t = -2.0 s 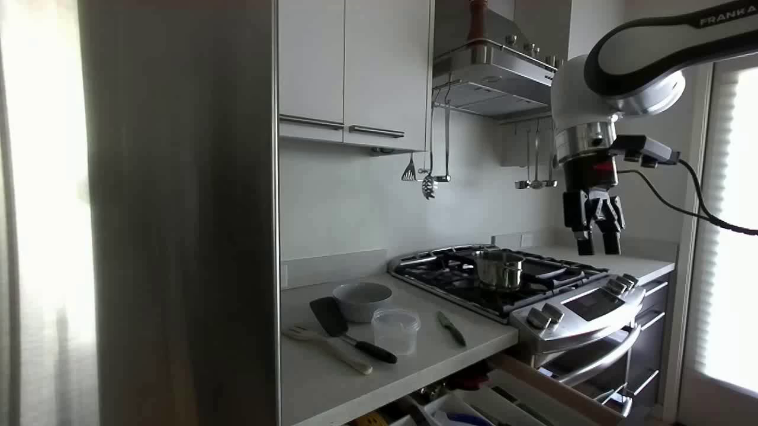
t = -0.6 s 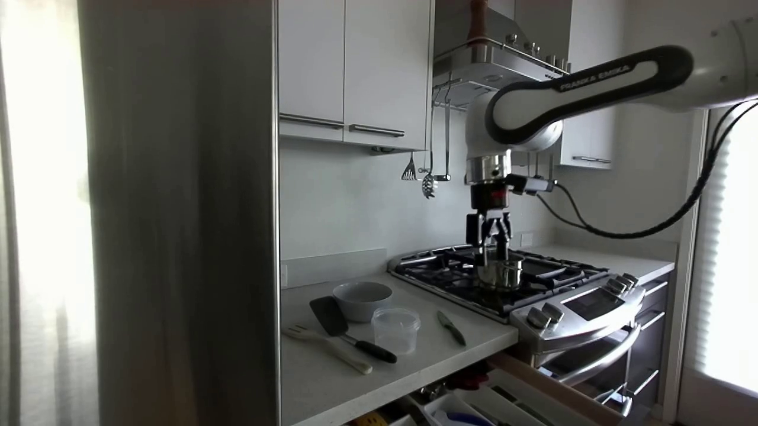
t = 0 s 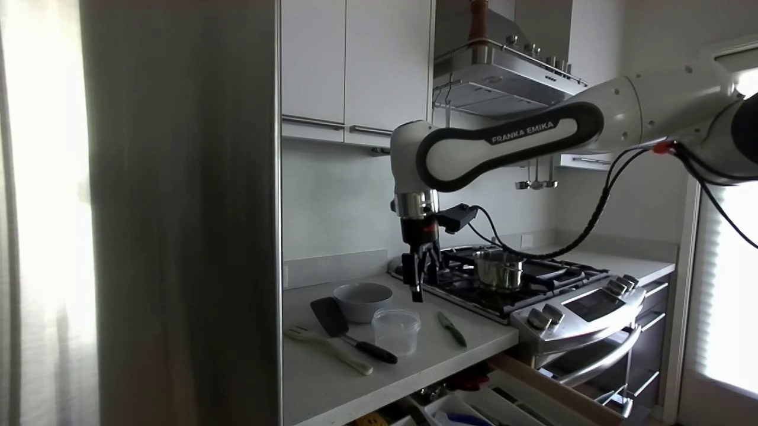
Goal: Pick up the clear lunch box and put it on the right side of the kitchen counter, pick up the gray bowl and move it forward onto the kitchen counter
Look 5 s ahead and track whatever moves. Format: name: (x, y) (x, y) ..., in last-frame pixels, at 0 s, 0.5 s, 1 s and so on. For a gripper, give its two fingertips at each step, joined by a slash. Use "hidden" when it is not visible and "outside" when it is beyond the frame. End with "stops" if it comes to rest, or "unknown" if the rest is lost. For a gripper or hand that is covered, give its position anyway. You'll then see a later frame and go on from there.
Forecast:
clear plastic lunch box: (396, 330) (396, 330) (396, 330) (396, 330) (396, 330) (396, 328) (398, 322) (400, 317) (417, 299) (449, 269) (465, 262)
gripper: (433, 283)/(419, 299) (430, 280)/(416, 296) (405, 295)/(389, 311) (396, 311)/(380, 328) (394, 321)/(379, 338) (392, 328)/(380, 341) (389, 335)/(384, 342) (386, 331)/(385, 332) (402, 307)/(400, 308) (438, 275)/(436, 277) (471, 262)/(470, 263)

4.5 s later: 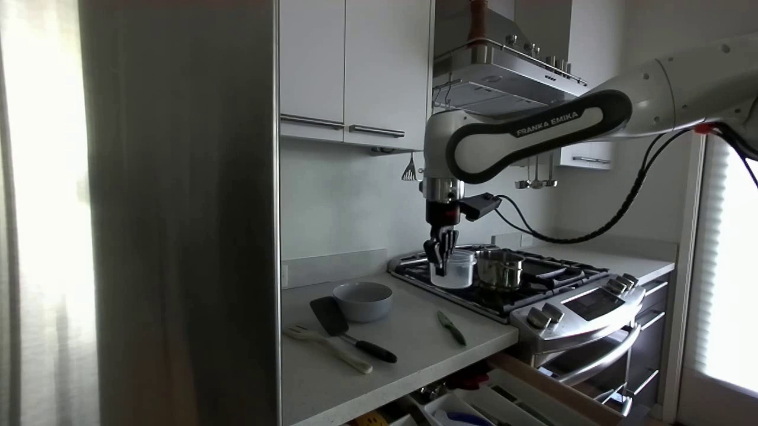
clear plastic lunch box: (451, 267) (466, 262) (478, 258) (463, 264) (447, 274) (439, 286) (439, 292) stops
gripper: (441, 274)/(440, 275) (471, 261)/(470, 262) (471, 261)/(470, 262) (459, 265)/(458, 266) (437, 277)/(436, 278) (427, 292)/(426, 293) (433, 290)/(426, 296) (419, 265)/(405, 276) (399, 260)/(387, 270) (397, 261)/(384, 271) (404, 262)/(387, 271)

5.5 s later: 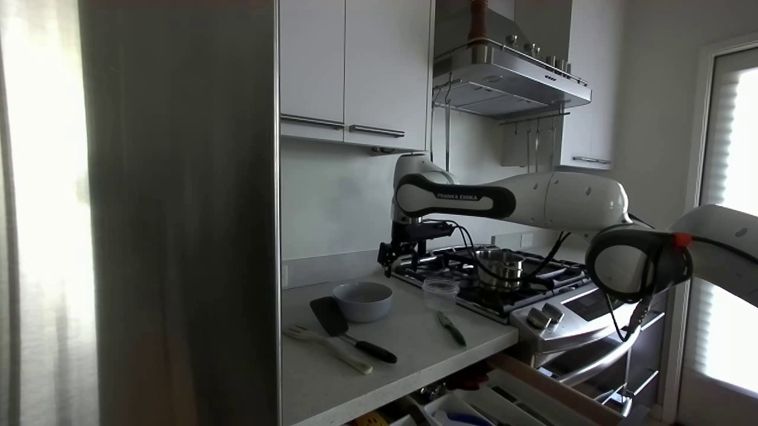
gray bowl: (362, 302) (362, 302) (362, 302) (361, 304) (364, 303) (369, 304) (372, 307) (377, 312) (385, 315) (391, 317) (395, 320)
gripper: (413, 270)/(389, 276) (405, 283)/(380, 288) (398, 296)/(381, 299) (390, 298)/(387, 299) (391, 294)/(389, 294) (395, 292)/(393, 292) (393, 293)/(392, 293) (393, 297)/(392, 298) (397, 298)/(396, 299) (404, 300)/(403, 302) (410, 299)/(406, 304)

